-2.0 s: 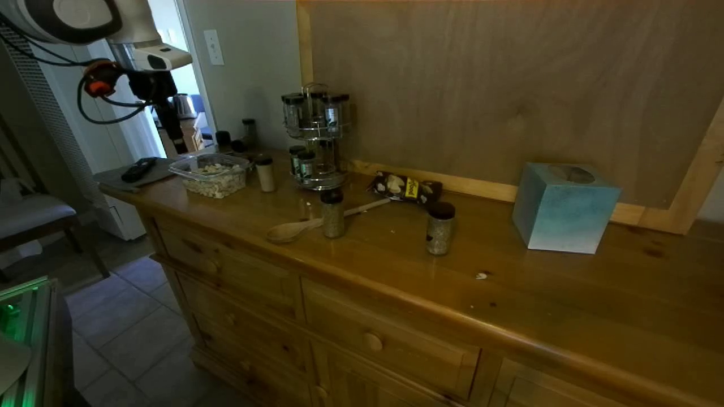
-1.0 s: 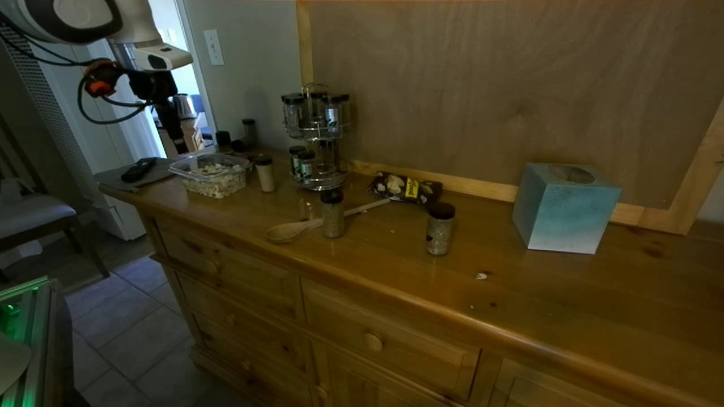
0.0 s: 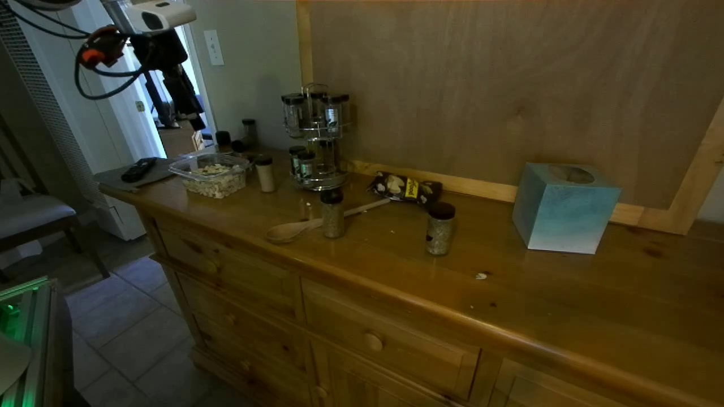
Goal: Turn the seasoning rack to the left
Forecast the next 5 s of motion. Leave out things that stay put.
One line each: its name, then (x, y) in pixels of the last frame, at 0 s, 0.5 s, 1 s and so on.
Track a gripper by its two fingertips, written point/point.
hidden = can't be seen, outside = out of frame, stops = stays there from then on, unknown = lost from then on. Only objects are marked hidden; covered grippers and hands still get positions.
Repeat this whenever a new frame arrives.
gripper: (201, 128)/(200, 114) (201, 119)/(203, 103) (198, 119)/(201, 102) (200, 120)/(205, 103) (211, 111)/(222, 87) (244, 121)/(246, 92) (267, 145)/(264, 113) (278, 152)/(274, 118) (280, 149)/(274, 115) (295, 132)/(283, 104) (297, 131)/(294, 123)

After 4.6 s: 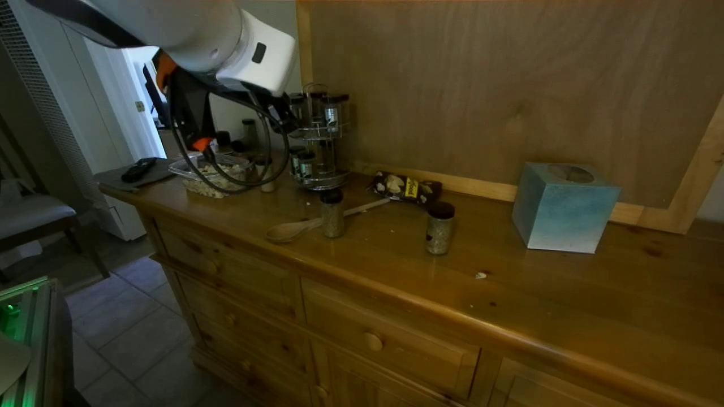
gripper: (296, 128)/(285, 103) (298, 136)/(297, 133) (313, 156)/(312, 155) (318, 156)/(317, 156) (318, 146)/(318, 145) (328, 145)/(328, 145) (335, 147)/(335, 147) (338, 140)/(338, 140) (335, 138)/(335, 137) (335, 136)/(335, 136) (329, 134)/(329, 133)

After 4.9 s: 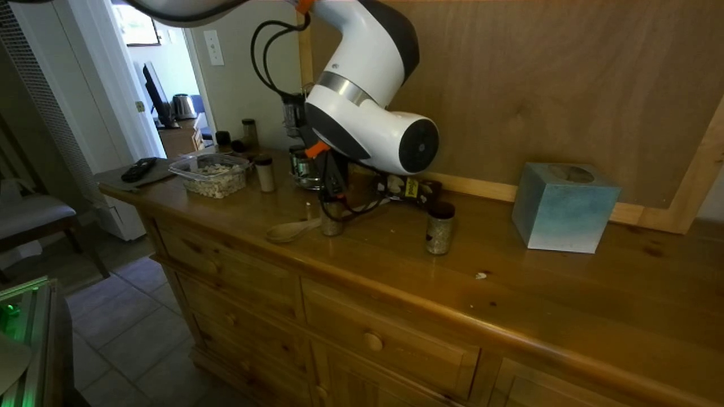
black-lidded spice jar: (331, 213) (326, 210) (315, 208) stops
gripper: (331, 134)/(330, 134) (322, 132)/(322, 132) (307, 129)/(307, 129) (302, 127)/(302, 126) (318, 131)/(318, 130) (329, 136)/(329, 136) (328, 139)/(328, 139) (325, 140)/(325, 139) (322, 138)/(322, 138) (316, 138)/(316, 138) (307, 136)/(307, 136)

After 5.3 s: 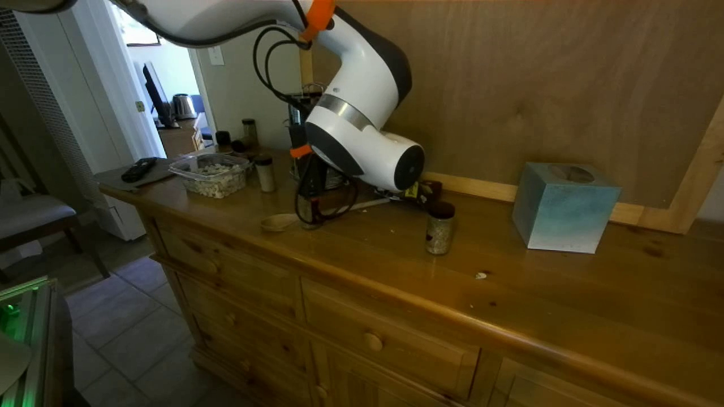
gripper: (304, 137)/(304, 136) (304, 139)/(304, 139) (307, 140)/(307, 140) (303, 137)/(303, 137) (301, 136)/(301, 136) (295, 136)/(295, 135) (290, 136)/(290, 135) (292, 138)/(292, 137) (295, 145)/(295, 144) (293, 150)/(291, 144) (298, 150)/(282, 129)

